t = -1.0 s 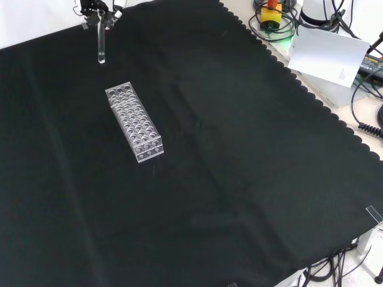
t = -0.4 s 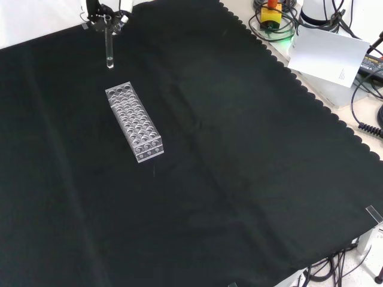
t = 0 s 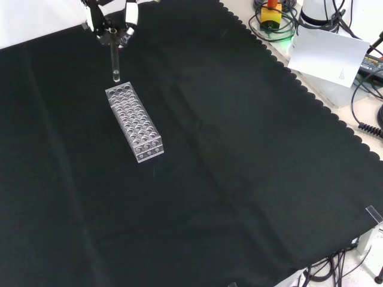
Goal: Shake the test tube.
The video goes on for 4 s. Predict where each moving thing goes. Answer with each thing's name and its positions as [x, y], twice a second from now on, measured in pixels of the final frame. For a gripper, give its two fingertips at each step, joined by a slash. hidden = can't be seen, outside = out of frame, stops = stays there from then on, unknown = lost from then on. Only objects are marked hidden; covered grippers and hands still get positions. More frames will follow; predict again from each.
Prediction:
clear glass test tube: [115, 56] [124, 75] [120, 68] [111, 41] [106, 25] [110, 41] [116, 59] [114, 58] [113, 56]
robot gripper: [109, 39]/[118, 41] [119, 57]/[127, 59] [114, 53]/[123, 54] [105, 26]/[113, 27] [100, 9]/[109, 11] [104, 25]/[112, 26] [110, 43]/[118, 45] [108, 43]/[117, 44] [106, 42]/[115, 42]

